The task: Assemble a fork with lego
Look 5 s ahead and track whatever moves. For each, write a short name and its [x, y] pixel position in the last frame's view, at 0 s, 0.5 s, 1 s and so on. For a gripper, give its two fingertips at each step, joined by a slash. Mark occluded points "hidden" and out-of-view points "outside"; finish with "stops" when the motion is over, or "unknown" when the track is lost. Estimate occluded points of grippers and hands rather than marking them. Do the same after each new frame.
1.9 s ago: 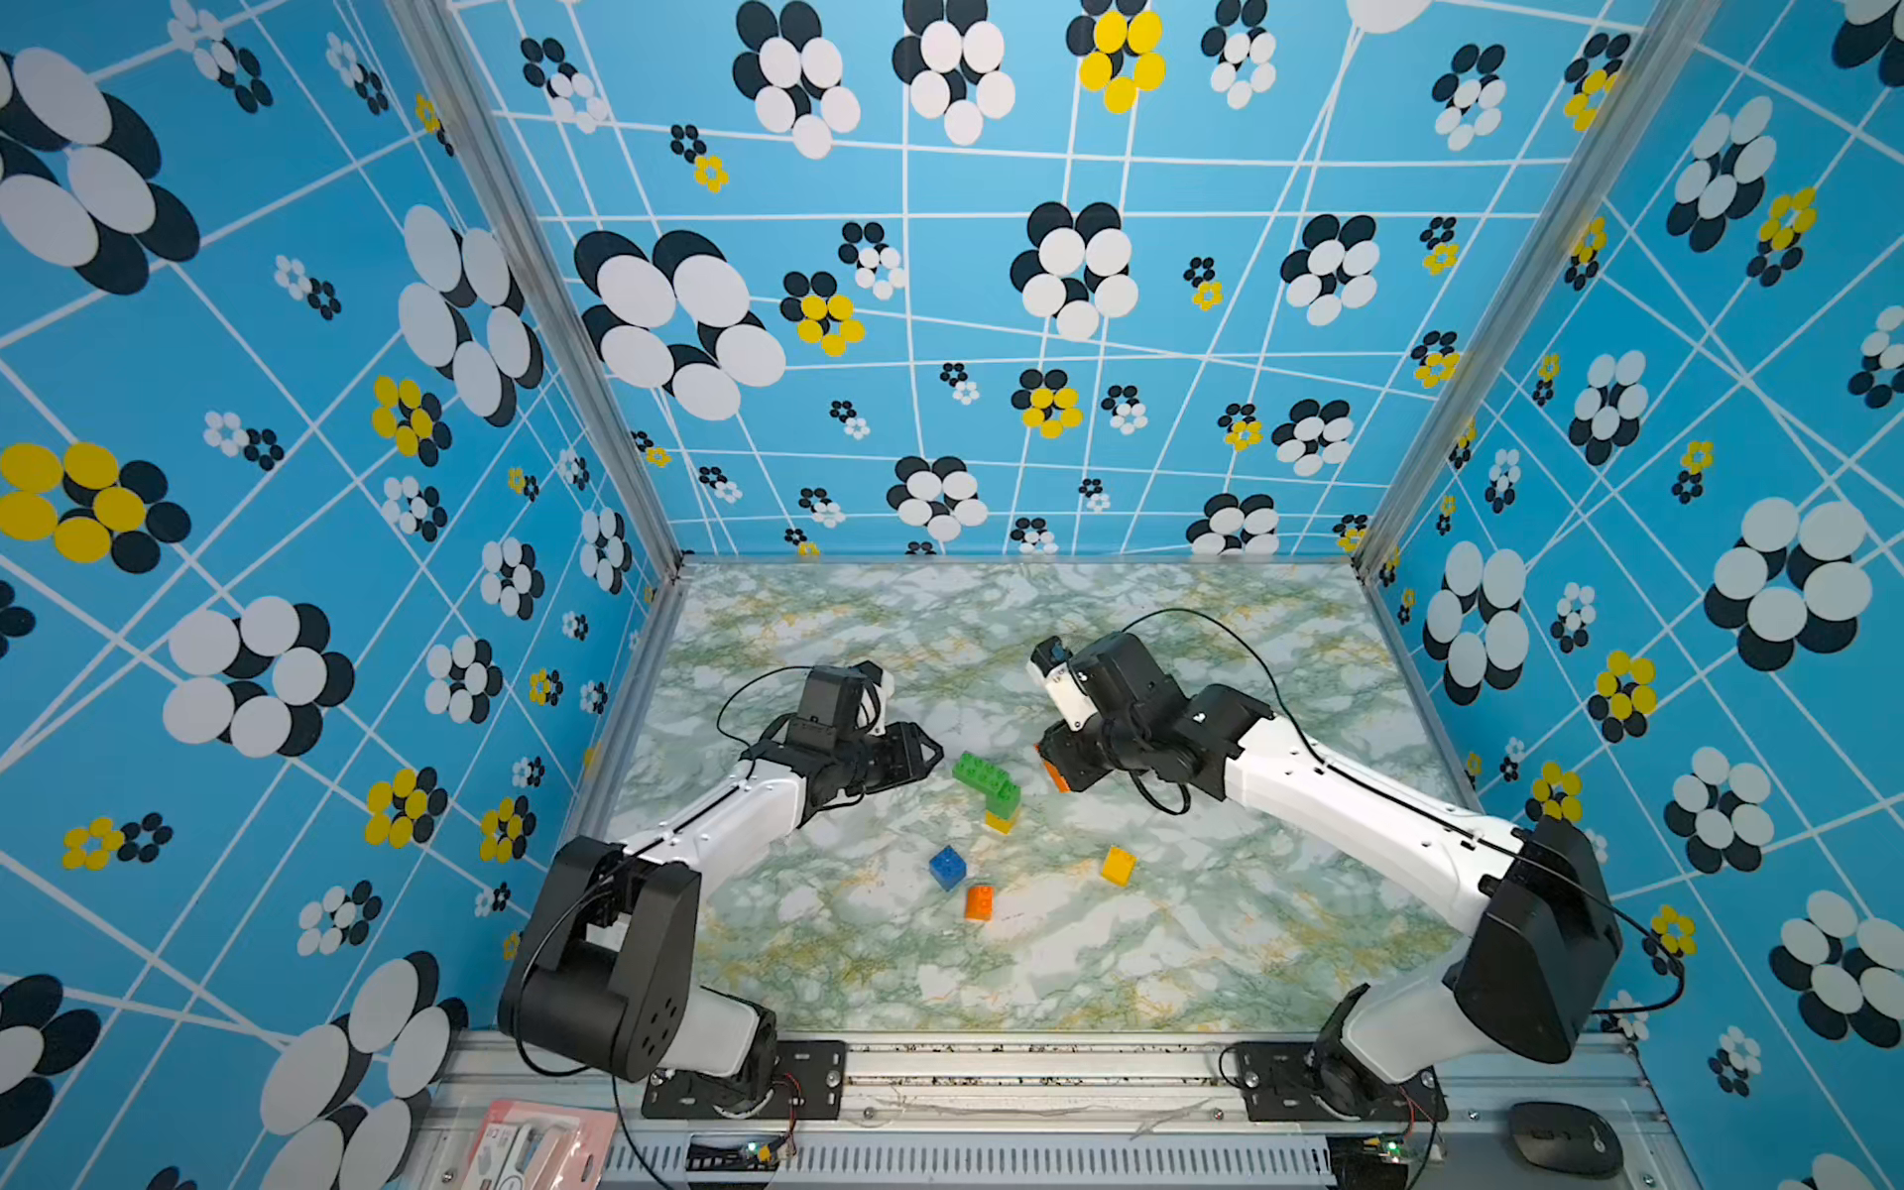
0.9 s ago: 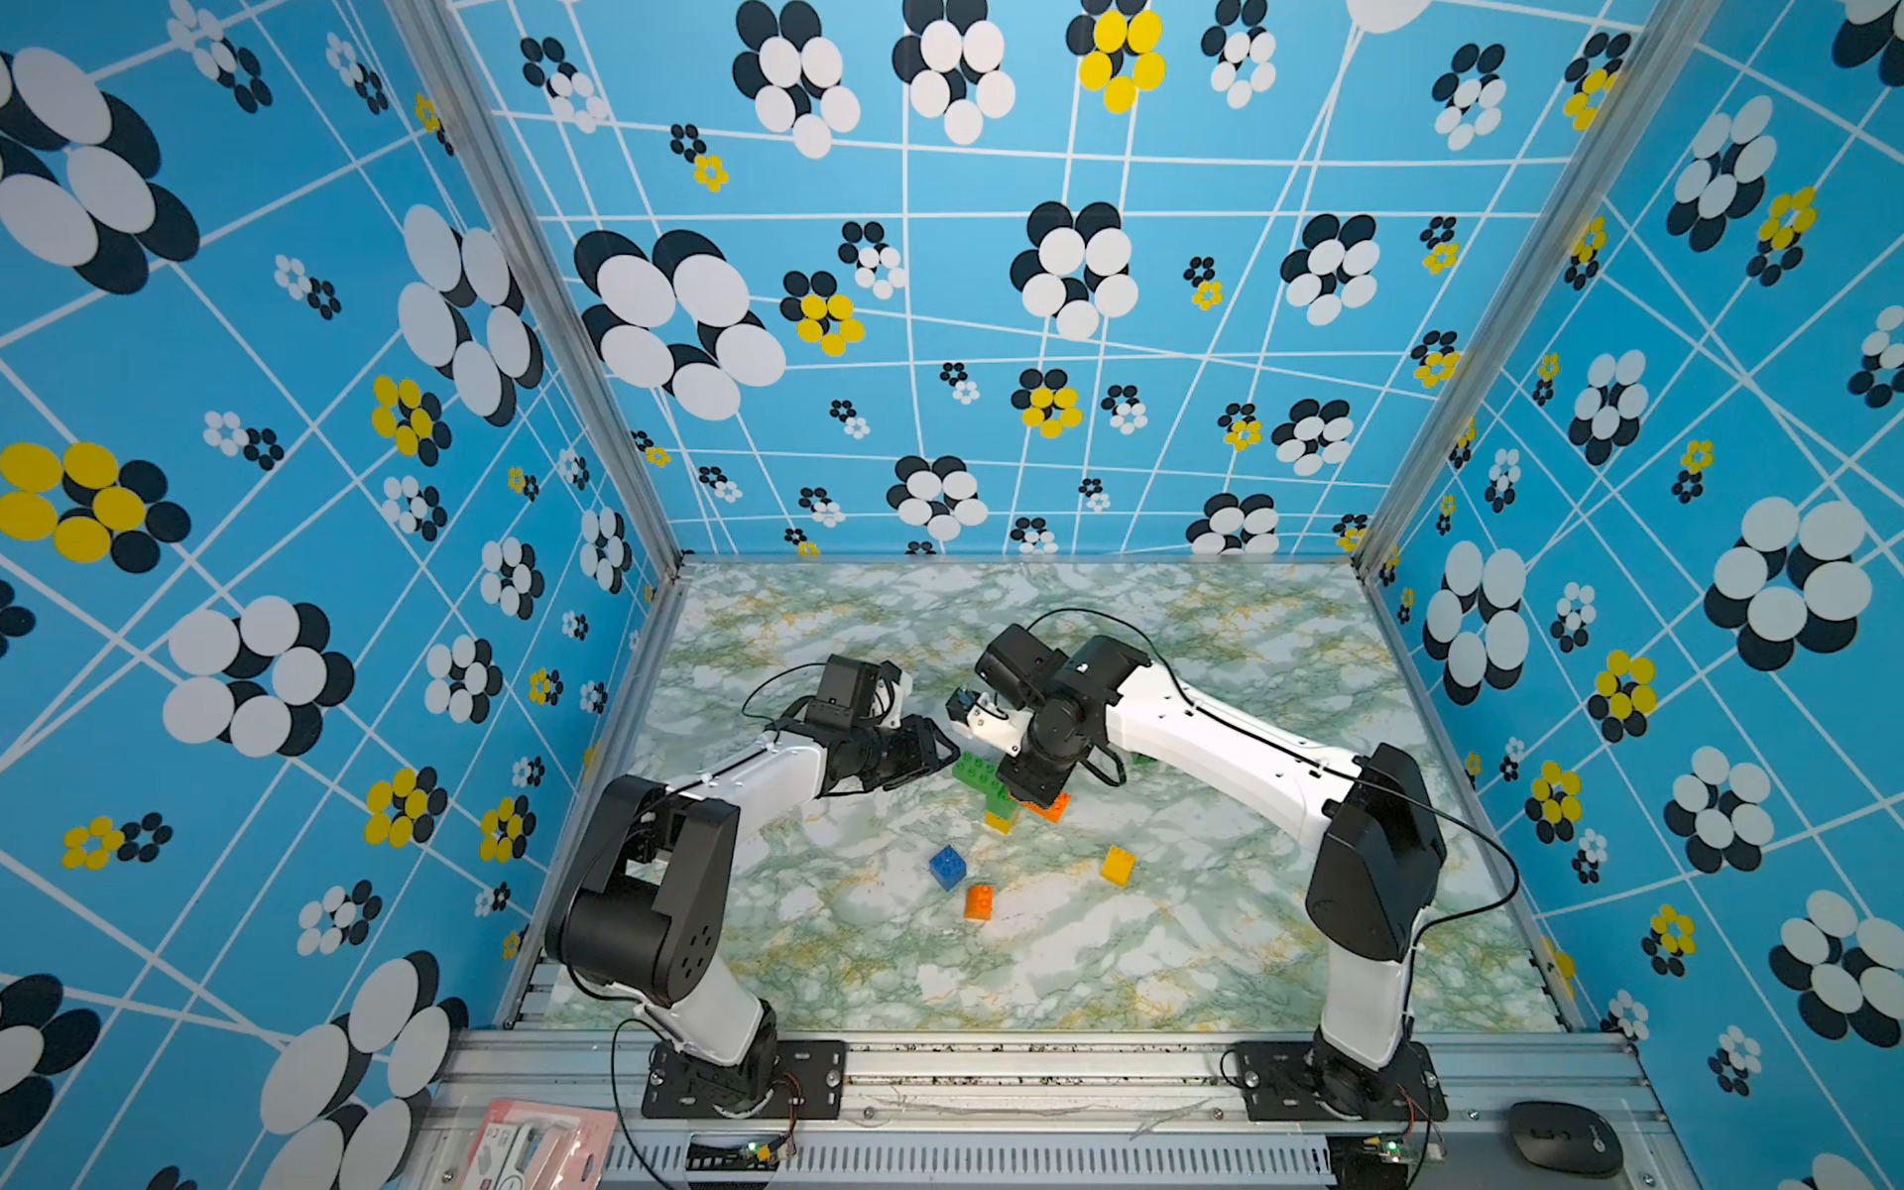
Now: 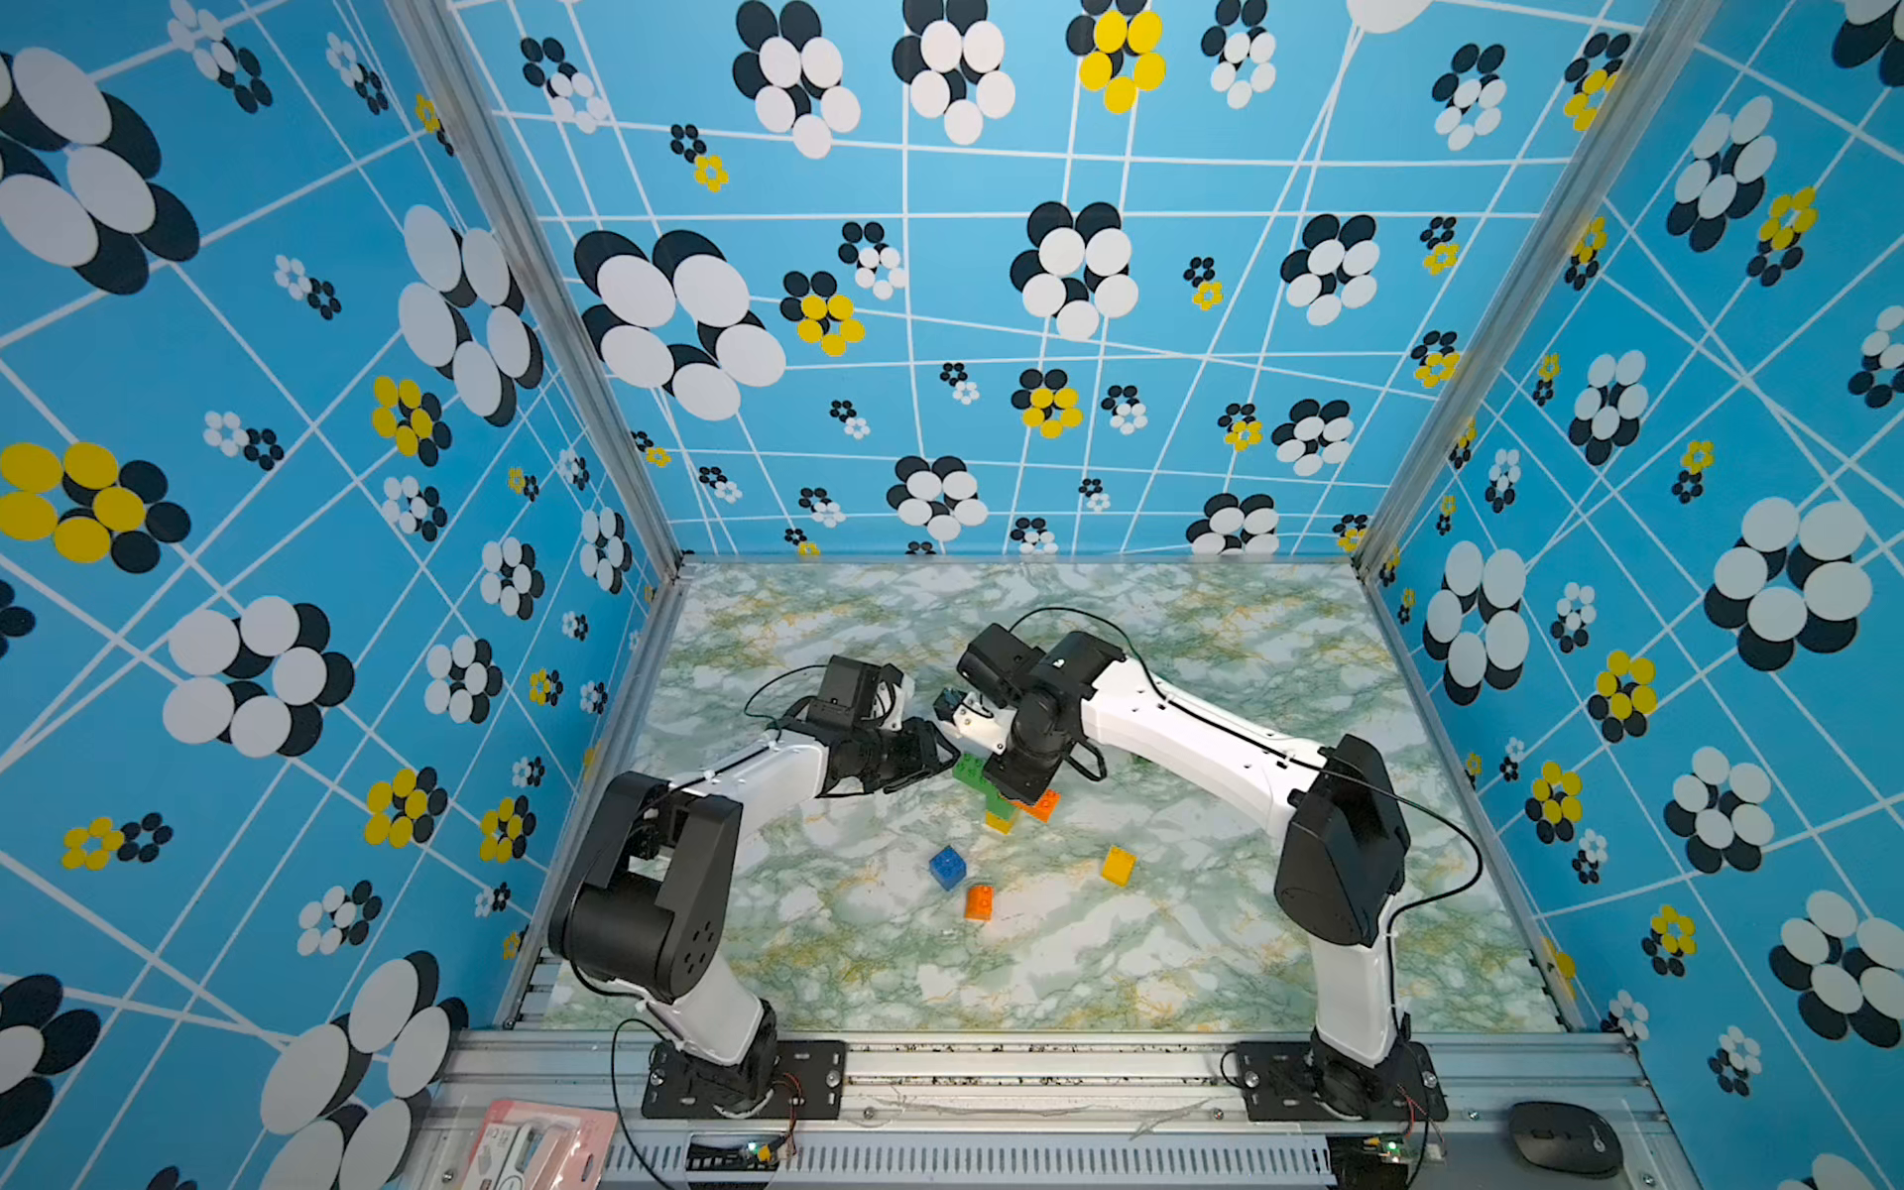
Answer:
robot's left gripper: [935, 768]/[960, 757] [941, 769]/[967, 758] [942, 770]/[968, 759] [942, 771]/[968, 760] [940, 773]/[966, 763] [921, 767]/[949, 756] [833, 788]/[863, 772] stops
robot's right gripper: [1007, 793]/[1018, 775] [1009, 799]/[1020, 781] [1011, 800]/[1022, 782] [1011, 803]/[1022, 784] [990, 797]/[1026, 744] [939, 837]/[982, 799] [920, 870]/[955, 846] [928, 866]/[956, 849] stops

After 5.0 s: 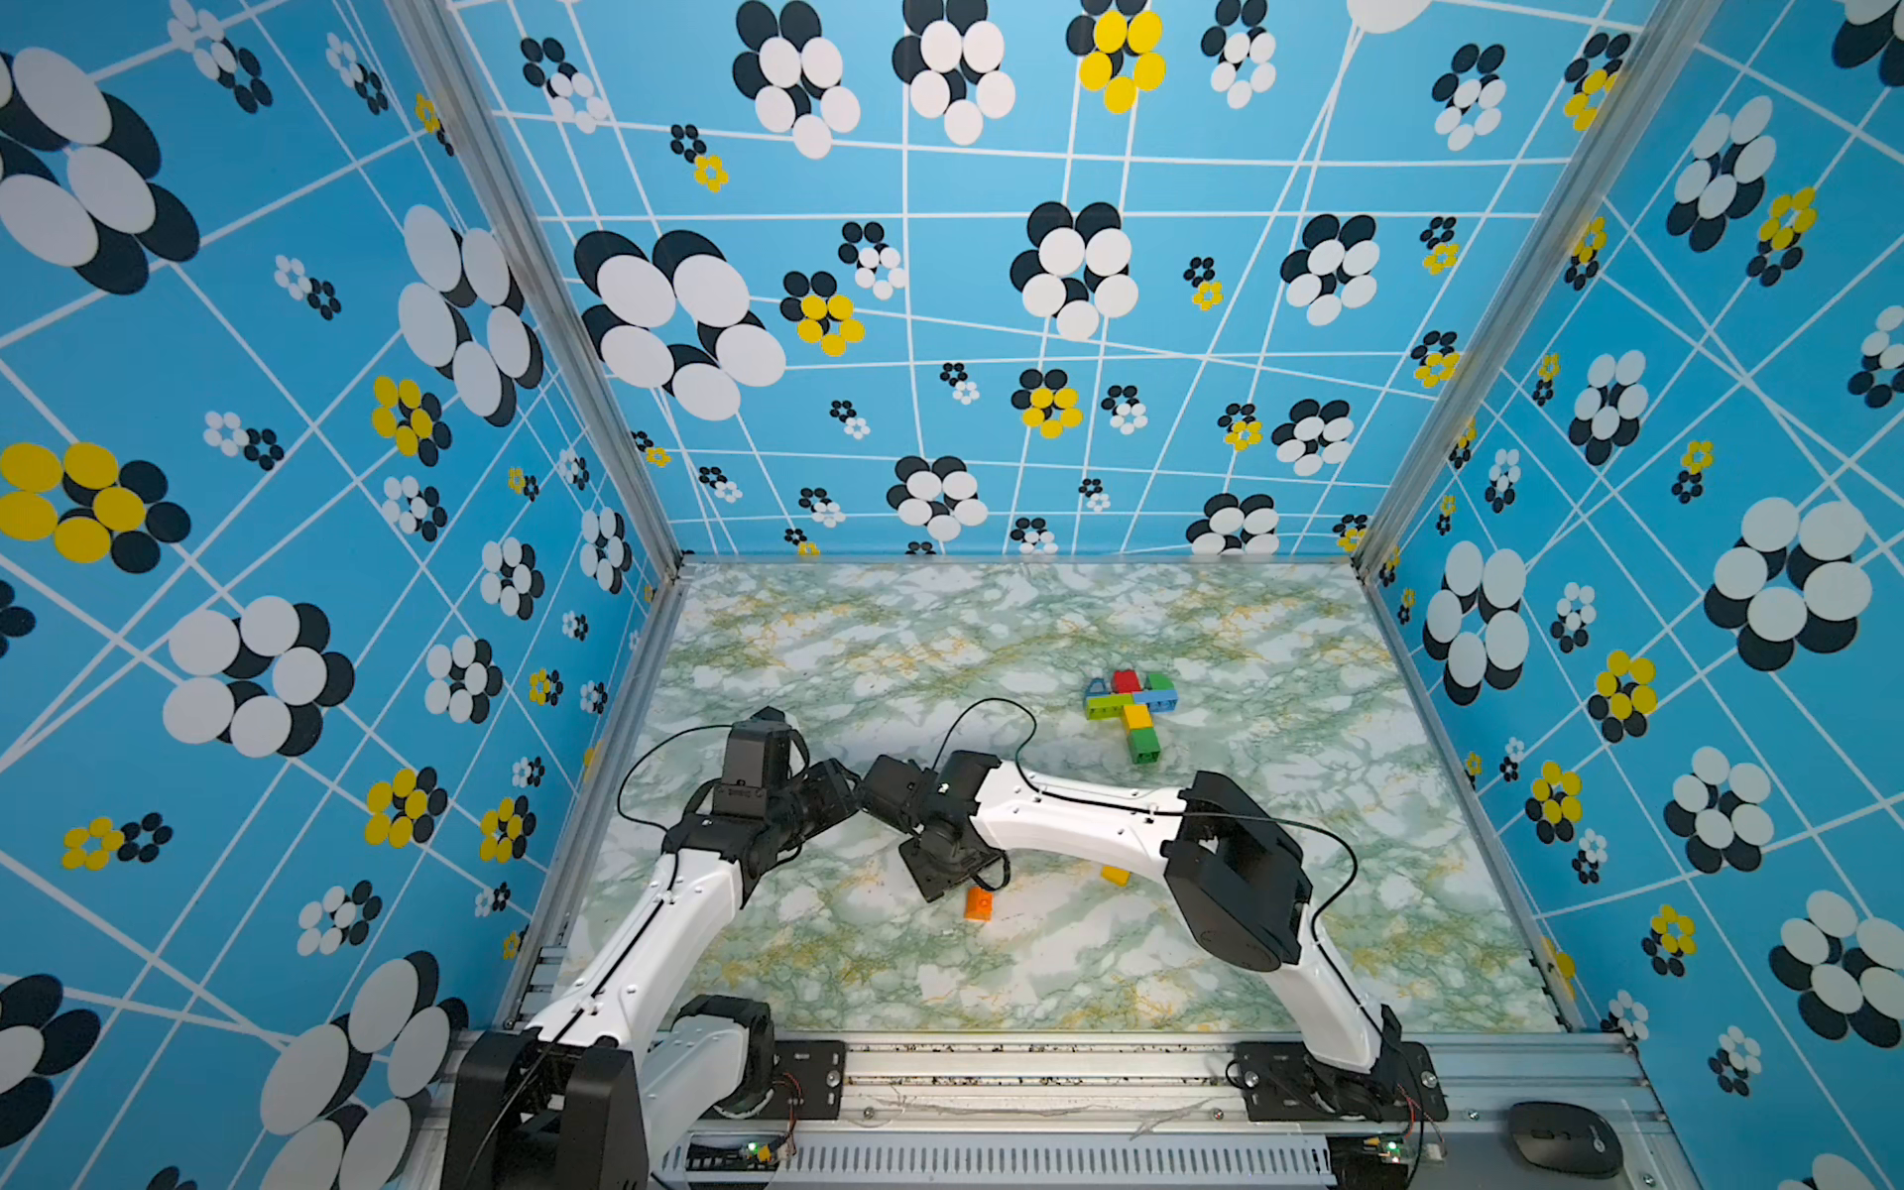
robot's left gripper: [829, 799]/[860, 782] [829, 799]/[860, 782] [843, 798]/[872, 781] [889, 765]/[918, 751] [923, 769]/[953, 757] [934, 768]/[963, 757] stops
robot's right gripper: [930, 879]/[966, 858] [935, 868]/[957, 855] [927, 840]/[947, 826] [1000, 765]/[1015, 746] [1004, 774]/[1017, 754] [1005, 779]/[1017, 759] [1004, 786]/[1016, 766] [1002, 785]/[1014, 765] [1007, 790]/[1018, 770] [1003, 800]/[1023, 767] [1020, 775]/[1075, 724]

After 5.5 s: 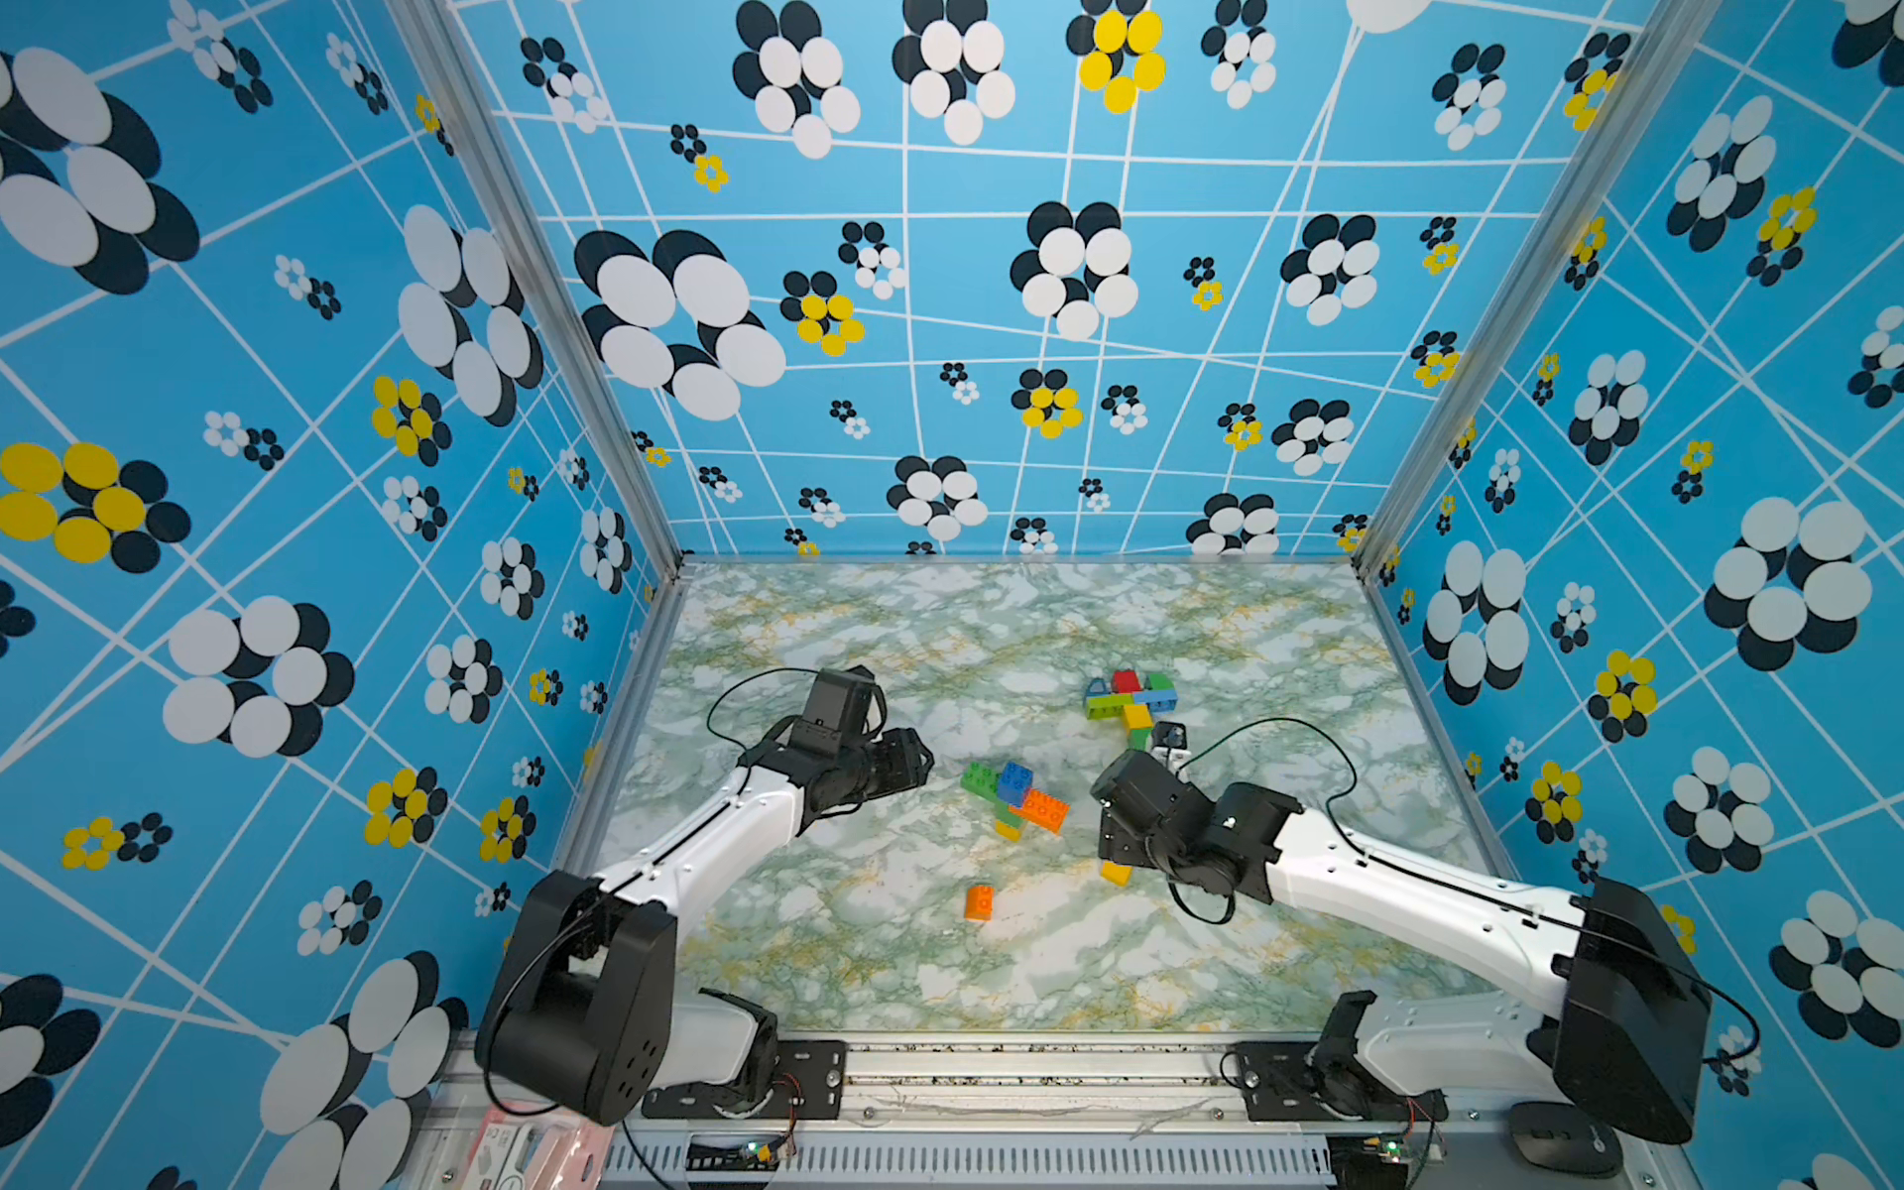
small yellow lego brick: [1116, 866] hidden hidden hidden hidden hidden [1113, 791] [1109, 791] [1099, 791] [1088, 789] [1074, 791]
robot's left gripper: [896, 771]/[932, 760] [890, 775]/[929, 769] [890, 775]/[928, 769] [890, 775]/[928, 770] [907, 769]/[944, 766] [967, 752]/[996, 752] [995, 768]/[1017, 768] stops
robot's right gripper: [1109, 821]/[1170, 829] [1104, 843]/[1146, 857] [1106, 848]/[1135, 858] [1109, 849]/[1133, 856] [1090, 841]/[1112, 836] [1119, 772]/[1142, 764] [1095, 794]/[1114, 778] [1087, 802]/[1105, 785] [1084, 803]/[1101, 785] [1072, 793]/[1088, 773] [1066, 812]/[1079, 791]

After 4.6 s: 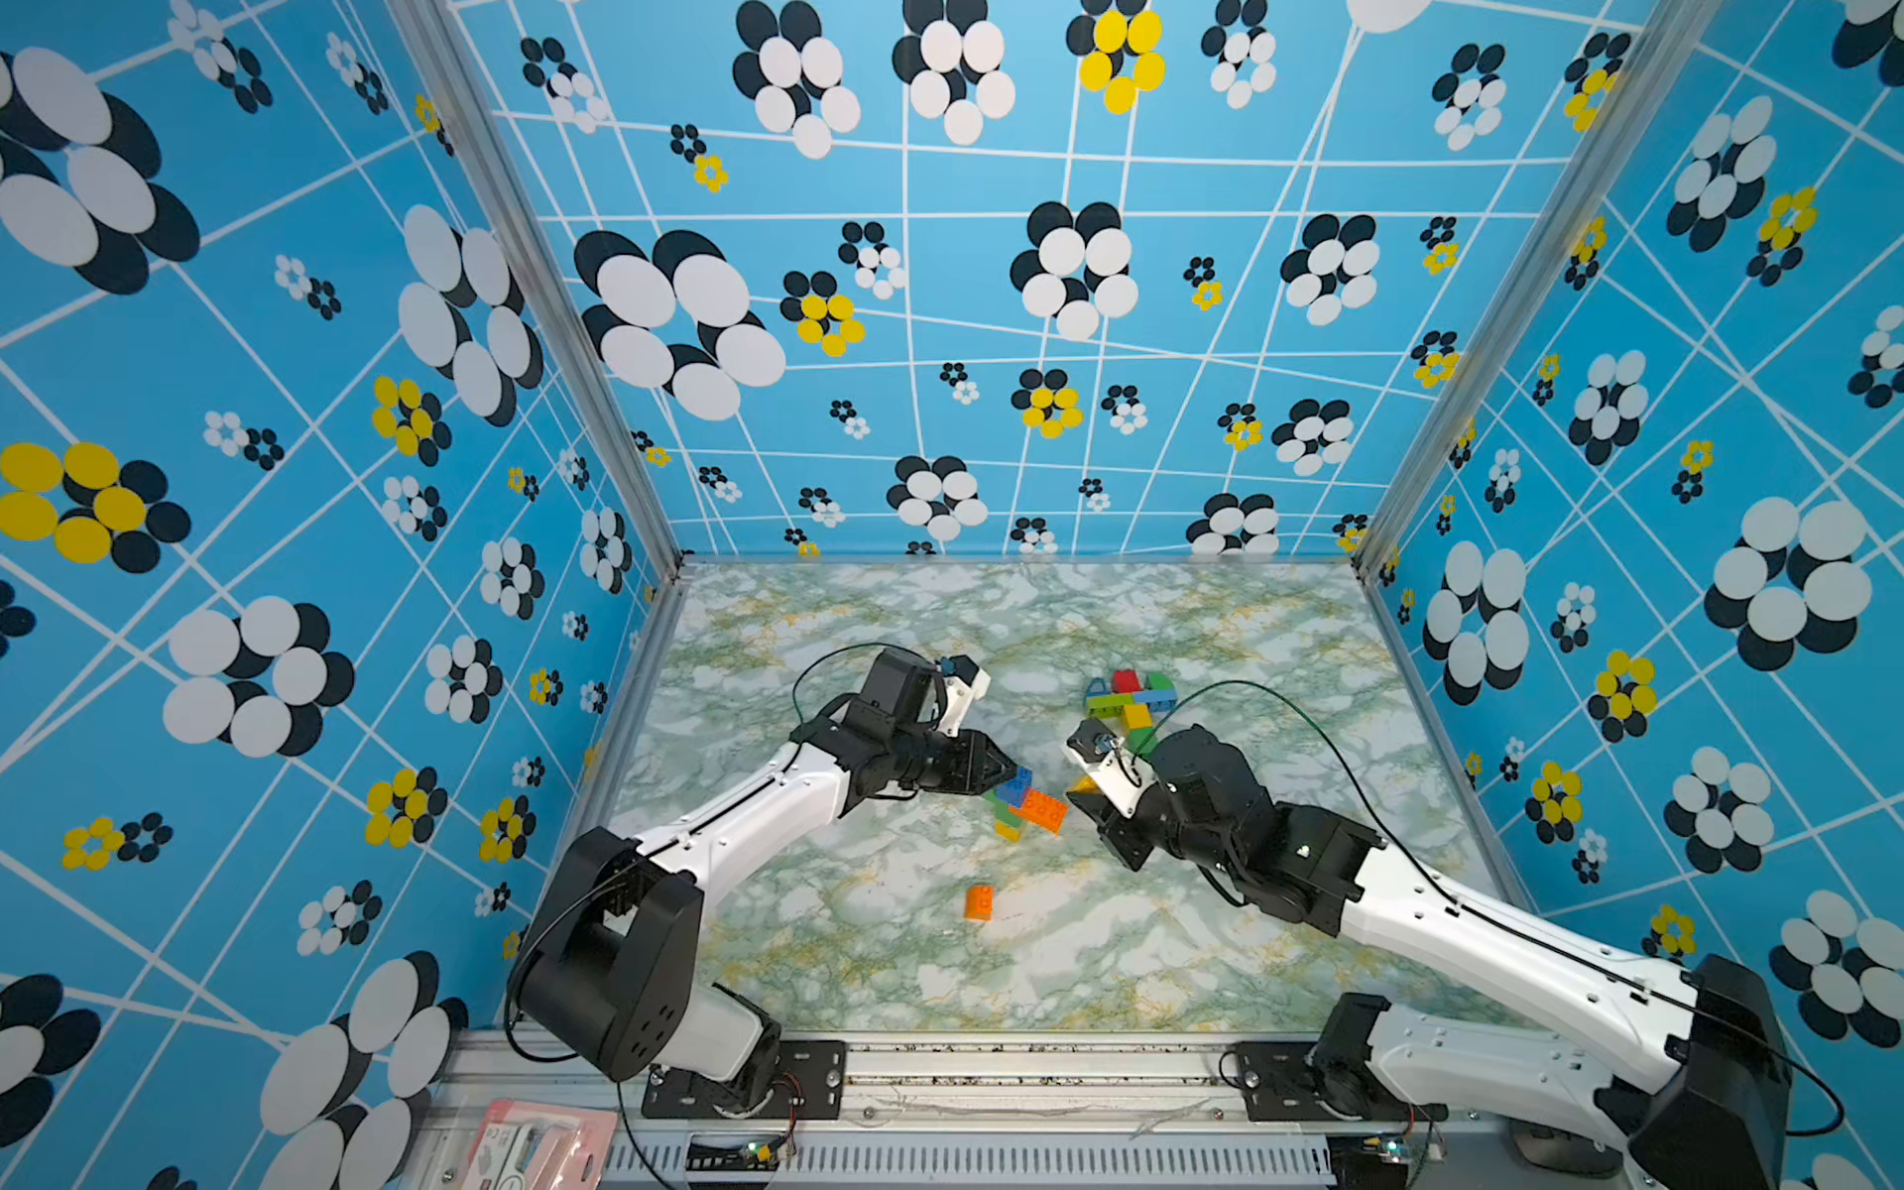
small yellow lego brick: [1086, 788] [1071, 791] [1062, 794] hidden hidden hidden hidden hidden hidden [1047, 800] [1047, 800]
robot's right gripper: [1070, 795]/[1086, 774] [1063, 809]/[1075, 789] [1050, 807]/[1061, 787] [1041, 808]/[1053, 788] [1040, 808]/[1051, 788] [1037, 813]/[1048, 793] [1037, 812]/[1049, 792] [1033, 815]/[1051, 788] [1033, 792]/[1097, 757] [1050, 780]/[1095, 807] [1033, 783]/[1054, 821]

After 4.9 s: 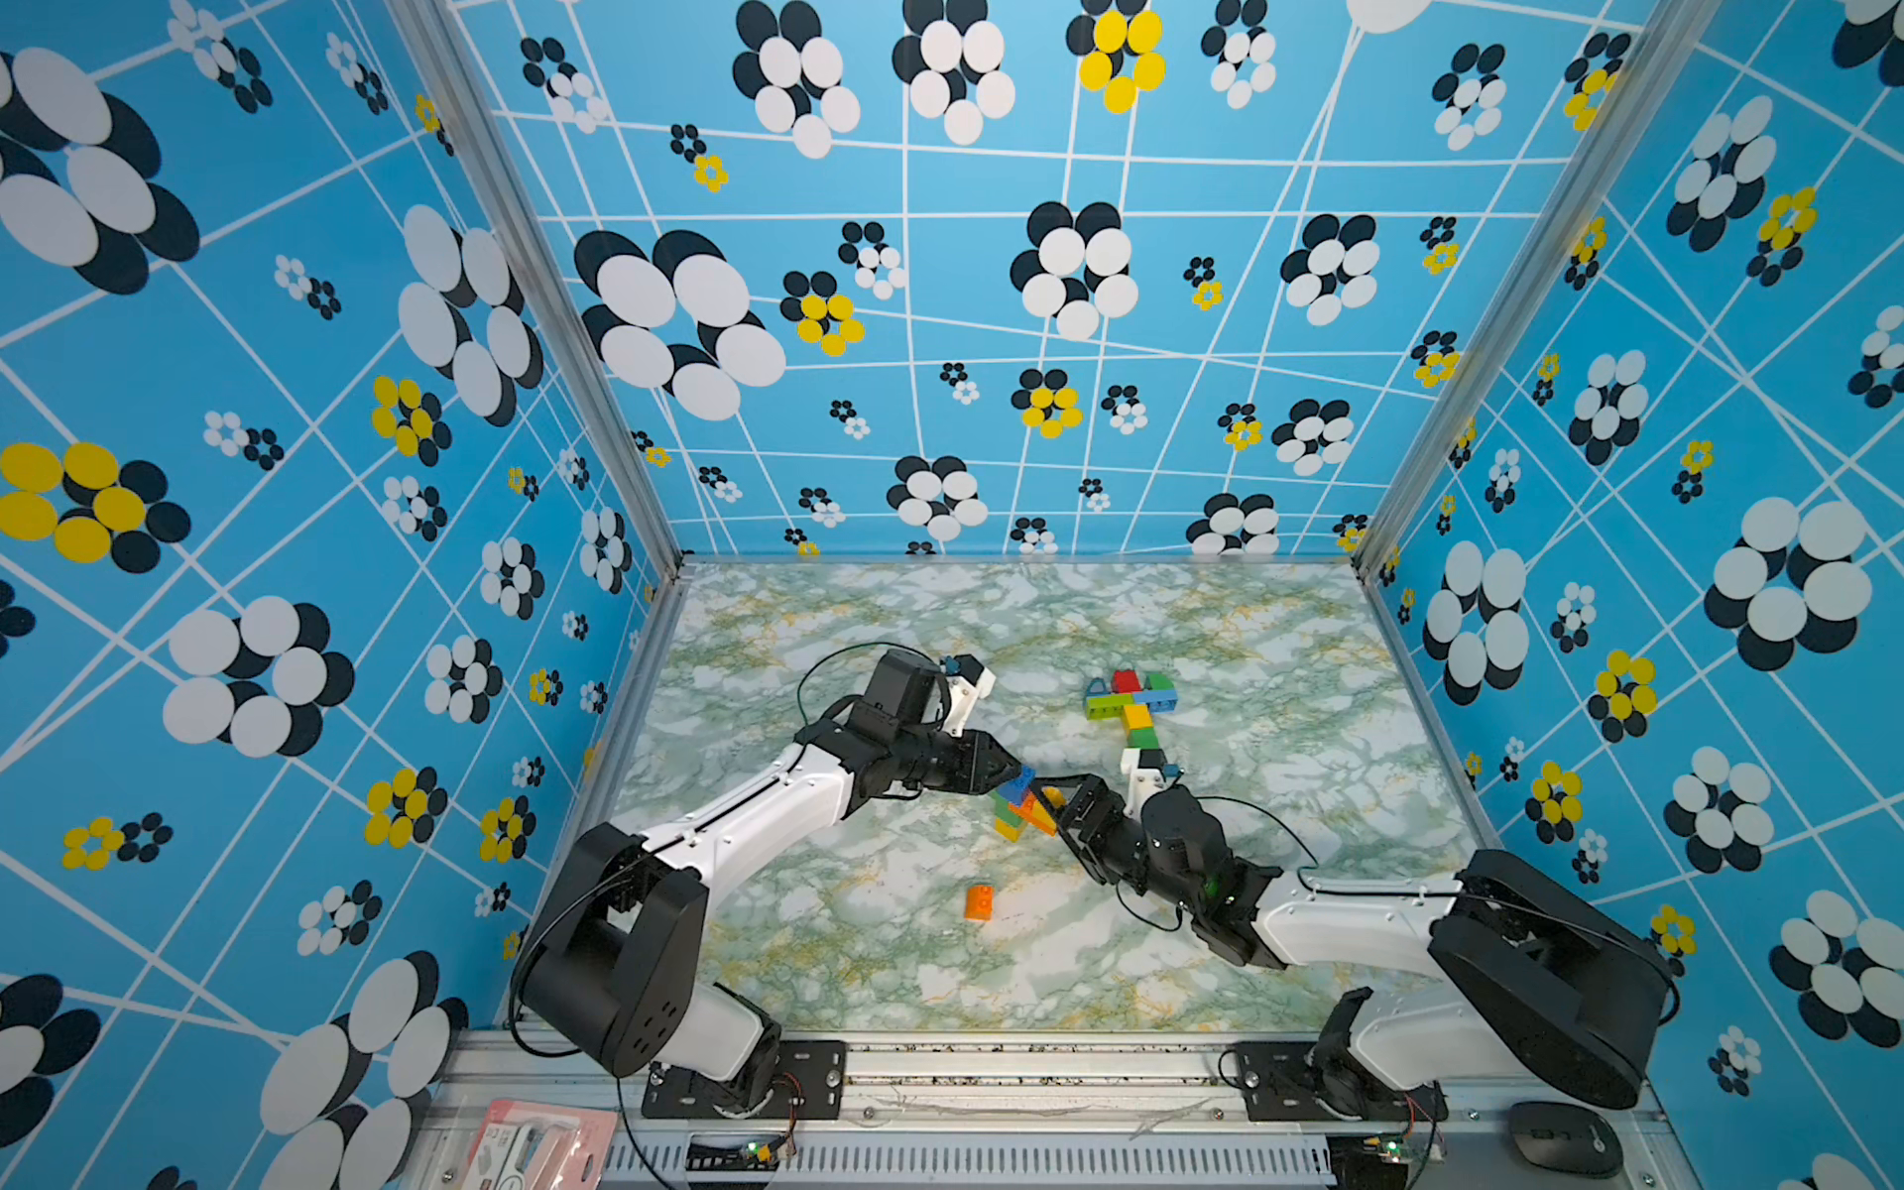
small yellow lego brick: [1047, 800] [1047, 800] [1047, 800] [1047, 800] [1047, 800] [1047, 800] [1050, 800] [1052, 798] [1055, 784] [1051, 765] [1038, 755]
robot's left gripper: [1006, 770]/[1019, 771] [1006, 770]/[1019, 771] [1006, 770]/[1019, 771] [1005, 769]/[1018, 770] [1005, 769]/[1018, 770] [1007, 763]/[1021, 763] [999, 730]/[1015, 729] [981, 736]/[997, 736] [975, 758]/[991, 759] [968, 795]/[984, 796] [974, 815]/[991, 816]
robot's right gripper: [1034, 784]/[1058, 823] [1043, 789]/[1059, 822] [1044, 791]/[1055, 817] [1047, 782]/[1075, 820] [1059, 799]/[1114, 809] [1039, 814]/[1097, 813] [1017, 836]/[1081, 826] [1041, 834]/[1111, 828] [1055, 814]/[1126, 816] [1060, 789]/[1130, 795] [1056, 774]/[1125, 778]

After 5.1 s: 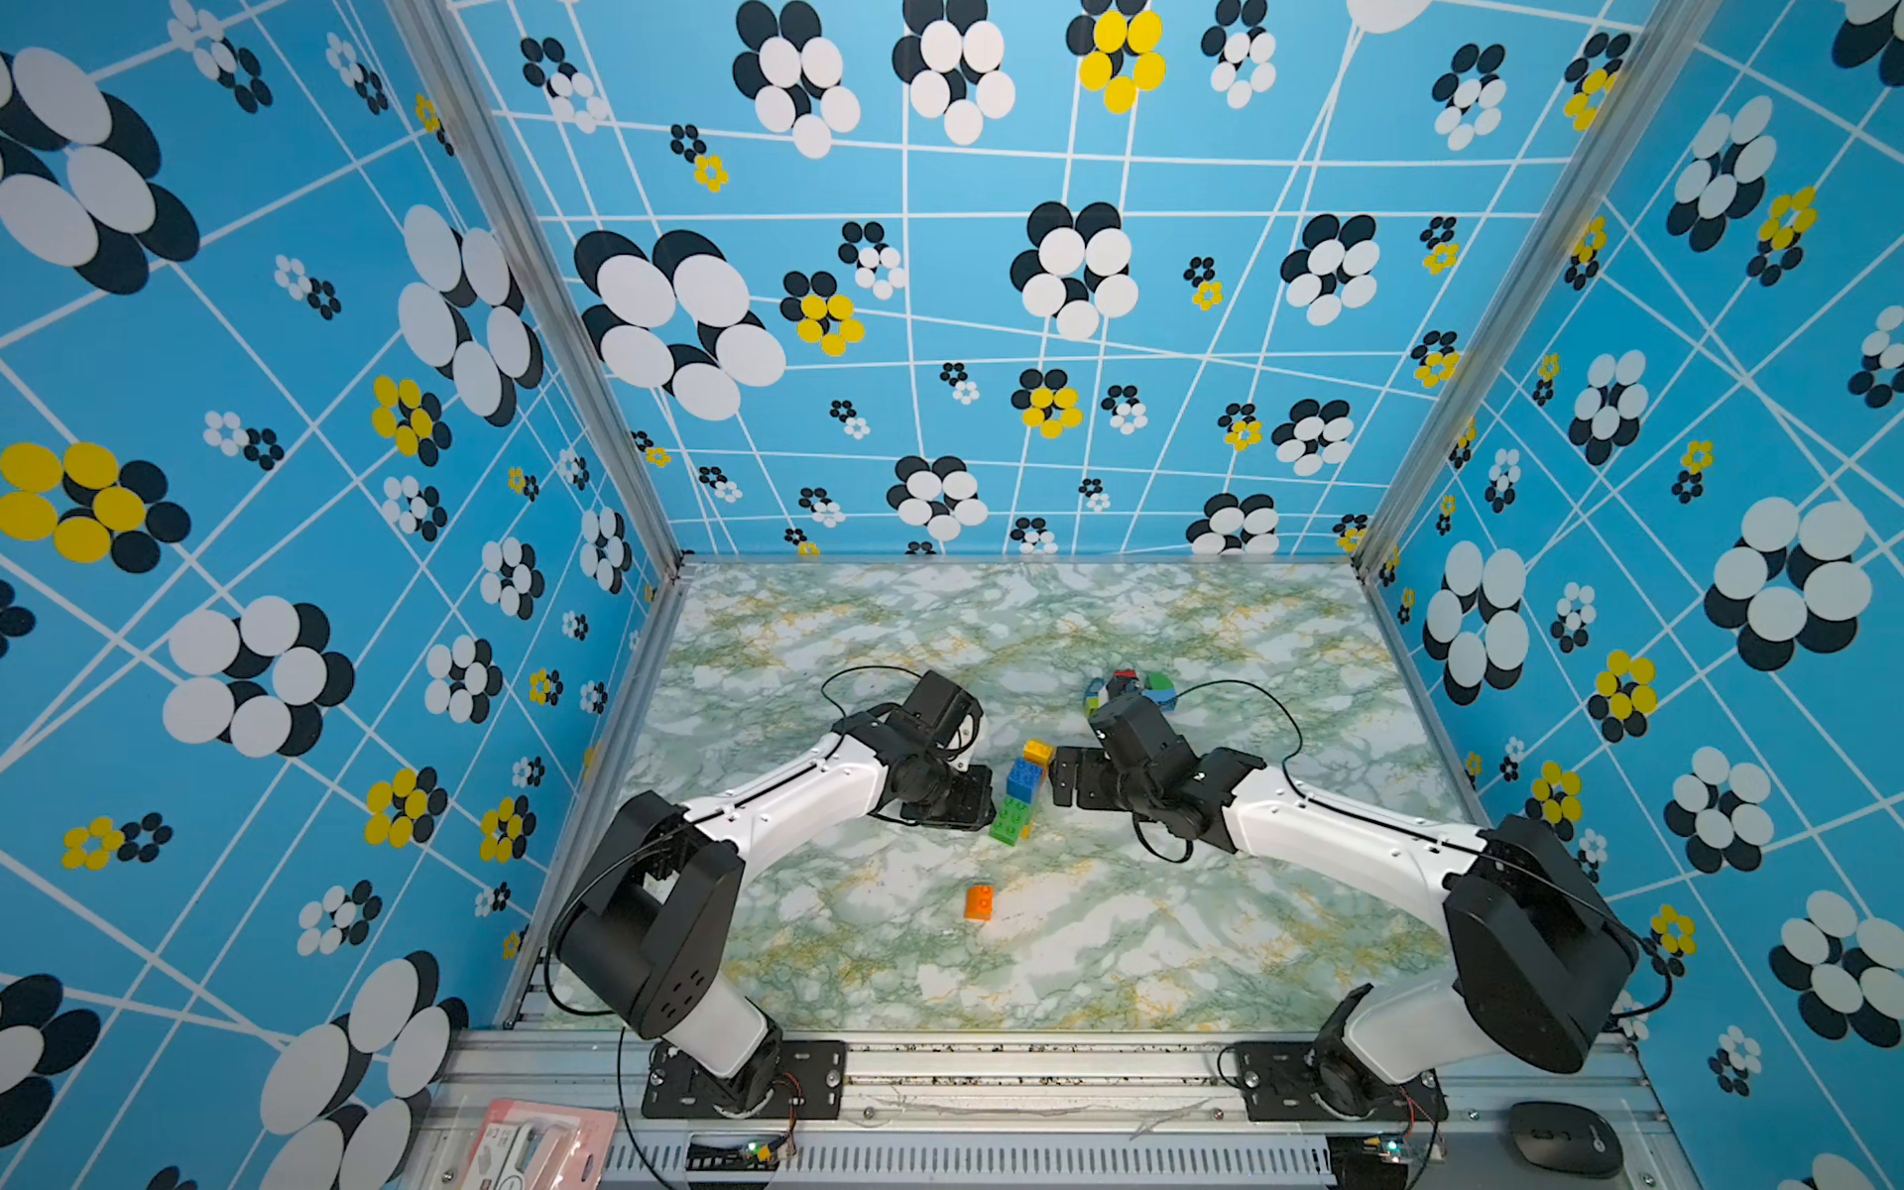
robot's left gripper: [979, 817]/[995, 817] [998, 827]/[1015, 828] [980, 826]/[1000, 827] [947, 850]/[965, 849] [960, 862]/[978, 861] [962, 864]/[979, 864] [957, 879]/[974, 879] [943, 916]/[961, 916] [898, 878]/[920, 873] [839, 861]/[866, 843] [833, 862]/[861, 843]
robot's right gripper: [1052, 771]/[1120, 774] [1043, 762]/[1107, 759] [1081, 750]/[1152, 754] [1005, 880]/[1075, 860] [988, 945]/[1053, 910] [986, 933]/[1051, 903] [997, 911]/[1064, 894] [1024, 900]/[1091, 898] [979, 914]/[1045, 918] [954, 909]/[1016, 925] [952, 903]/[998, 919]

